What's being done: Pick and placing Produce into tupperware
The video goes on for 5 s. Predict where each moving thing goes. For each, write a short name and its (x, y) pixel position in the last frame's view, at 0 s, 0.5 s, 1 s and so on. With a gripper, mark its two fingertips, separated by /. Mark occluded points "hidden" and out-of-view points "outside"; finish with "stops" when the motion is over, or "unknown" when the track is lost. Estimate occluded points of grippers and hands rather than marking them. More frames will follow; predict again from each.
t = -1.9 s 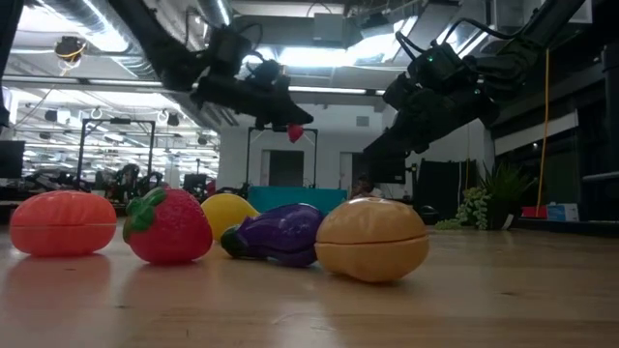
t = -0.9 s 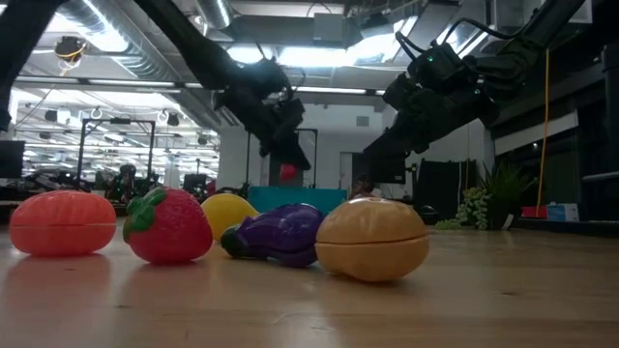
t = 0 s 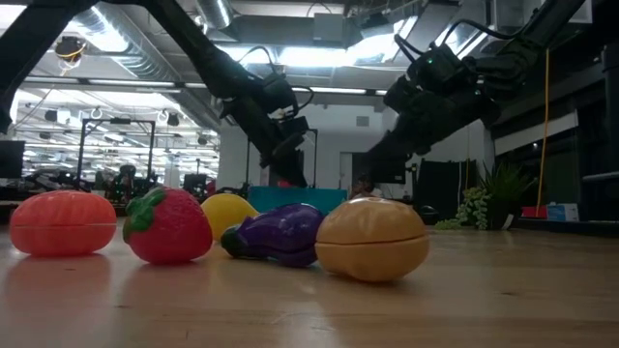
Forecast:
robot's left gripper: (304, 187)/(305, 186) (307, 176)/(310, 176) (317, 114)/(318, 113) (289, 81)/(289, 80) (232, 74)/(232, 74) (200, 109)/(199, 108) (202, 118)/(200, 114) (198, 128)/(197, 122) (190, 157)/(183, 152) (179, 186)/(168, 187) (176, 206)/(166, 211)

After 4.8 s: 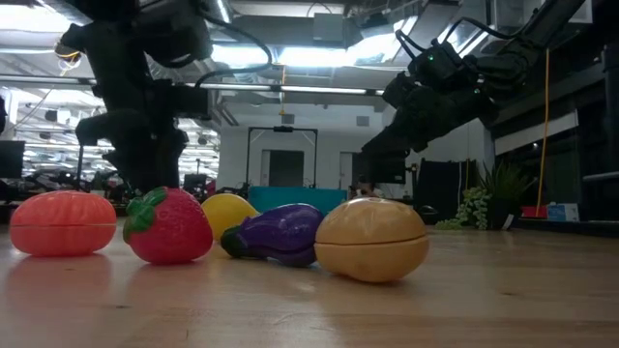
small coral toy fruit: hidden hidden hidden hidden hidden hidden (210, 176) (201, 104) (182, 73) (178, 69) (180, 78)
robot's left gripper: (176, 204)/(166, 209) (188, 202)/(178, 207) (185, 221)/(173, 229) (189, 223)/(179, 231) (193, 222)/(184, 230) (189, 225)/(185, 228) (208, 193)/(206, 195) (205, 101)/(204, 99) (191, 75)/(189, 71) (185, 81)/(182, 77) (188, 81)/(186, 77)

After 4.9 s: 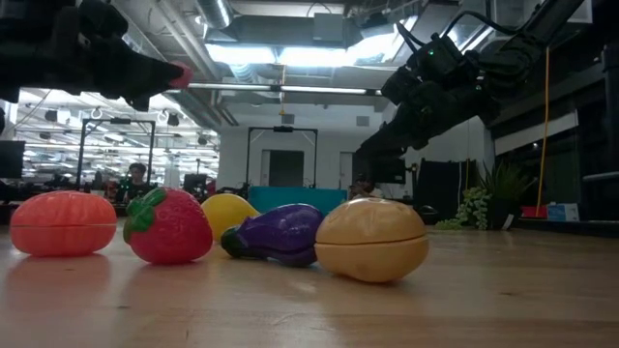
small coral toy fruit: (179, 74) (185, 86) (192, 103) (224, 112) (259, 134) (263, 150) (267, 167) (270, 177) hidden hidden hidden
robot's left gripper: (188, 80)/(184, 76) (192, 92)/(191, 89) (197, 109)/(199, 107) (233, 110)/(236, 109) (267, 143)/(270, 143) (277, 159)/(280, 160) (268, 171)/(270, 172) (271, 186)/(273, 187) (263, 201)/(265, 202) (266, 199)/(269, 203) (264, 176)/(266, 180)

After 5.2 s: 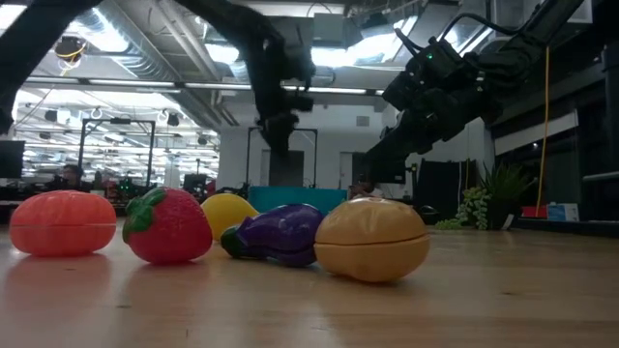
robot's left gripper: (280, 160)/(283, 162) (265, 109)/(267, 107) (205, 95)/(204, 89) (181, 92)/(176, 86) (152, 81)/(133, 72) (141, 89)/(124, 81) (139, 92)/(124, 85) (136, 98)/(123, 93) (133, 101)/(124, 97) stops
robot's right gripper: (367, 157)/(361, 162) (365, 154)/(359, 159) (354, 151)/(349, 157) (360, 105)/(354, 125) (366, 87)/(368, 110) (343, 140)/(356, 155) (319, 173)/(342, 184) (319, 201)/(346, 207) (322, 210)/(349, 215) (326, 237)/(351, 236) (340, 239)/(361, 236)

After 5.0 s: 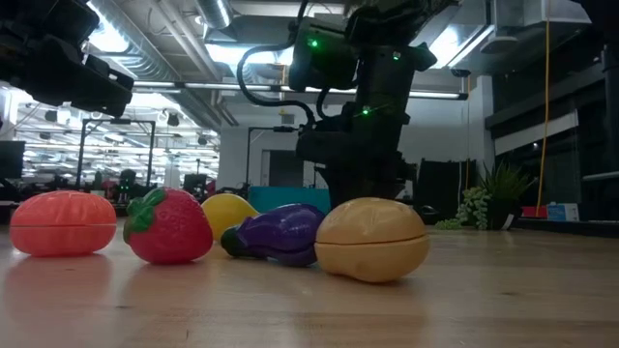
small magenta toy fruit: hidden hidden (338, 208) (355, 126) (390, 109) (414, 87) (425, 74) (426, 73) (407, 85) (364, 112) (337, 135)
robot's left gripper: (130, 99)/(128, 98) (129, 99)/(128, 99) (132, 100)/(125, 98) (137, 102)/(128, 98) (138, 103)/(127, 98) (136, 100)/(130, 97) (138, 100)/(135, 99) (153, 93)/(153, 93) (163, 95)/(161, 93) (164, 96)/(162, 94) (163, 100)/(162, 99)
robot's right gripper: (340, 239)/(361, 236) (346, 239)/(356, 237) (341, 223)/(350, 222) (352, 137)/(358, 139) (392, 122)/(396, 126) (410, 89)/(405, 98) (419, 75)/(412, 83) (423, 72)/(414, 79) (413, 81)/(407, 87) (351, 120)/(354, 123) (326, 141)/(331, 143)

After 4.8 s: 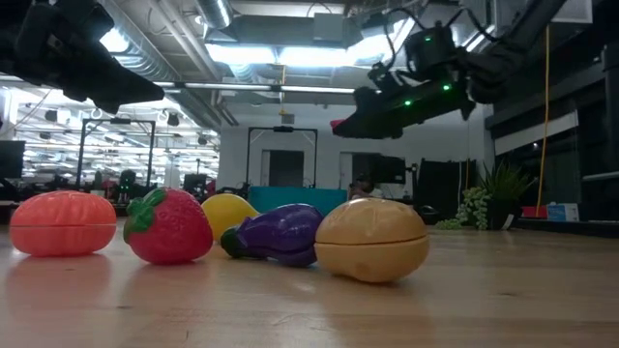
small magenta toy fruit: (340, 127) (333, 144) (325, 162) (318, 176) hidden hidden hidden hidden hidden hidden hidden
robot's left gripper: (164, 97)/(163, 95) (162, 101)/(162, 100) (162, 101)/(162, 100) (162, 106)/(160, 104) (162, 106)/(160, 104) (161, 106)/(160, 105) (161, 109)/(160, 109) (163, 108)/(162, 106) (164, 107)/(161, 104) (169, 94)/(166, 90) (169, 99)/(171, 94)
robot's right gripper: (334, 132)/(340, 134) (322, 143)/(327, 144) (320, 167)/(323, 167) (317, 181)/(321, 182) (316, 200)/(319, 200) (316, 201)/(320, 201) (316, 175)/(323, 177) (306, 168)/(314, 171) (309, 123)/(316, 130) (344, 119)/(347, 127) (346, 119)/(348, 128)

